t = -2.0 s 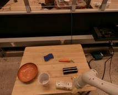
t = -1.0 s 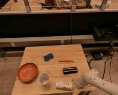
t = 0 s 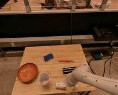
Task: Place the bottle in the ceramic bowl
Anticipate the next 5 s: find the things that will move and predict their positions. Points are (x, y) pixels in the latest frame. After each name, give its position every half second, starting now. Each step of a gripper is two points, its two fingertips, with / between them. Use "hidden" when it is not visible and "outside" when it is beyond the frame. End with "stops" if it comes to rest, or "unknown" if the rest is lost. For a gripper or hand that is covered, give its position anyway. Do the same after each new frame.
white plastic bottle: (66, 85) (66, 85) (66, 85) (66, 85) (66, 85) (66, 85) (65, 84) (65, 83) (61, 81) (57, 79) (54, 77)
robot's right gripper: (66, 91)/(63, 76) (66, 91)/(64, 76) (66, 91)/(64, 77) (67, 91)/(64, 77) (67, 91)/(65, 77) (67, 87)/(66, 80) (67, 85)/(66, 81) (68, 83)/(67, 79) (66, 73)/(65, 70) (62, 63)/(62, 60) (53, 62)/(52, 58)

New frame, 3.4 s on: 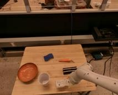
white plastic bottle: (66, 83) (62, 81) (58, 79) (54, 77) (51, 75) (47, 73) (43, 71) (39, 69) (35, 68) (31, 66) (31, 65)
robot's right gripper: (68, 84)/(67, 80) (67, 75)/(66, 72) (63, 65)/(63, 62) (54, 62)/(54, 59) (49, 61)/(49, 58) (45, 62)/(44, 61) (42, 63)/(42, 62) (38, 63)/(38, 62) (36, 63)/(36, 63) (34, 64)/(34, 63) (33, 64)/(33, 64)

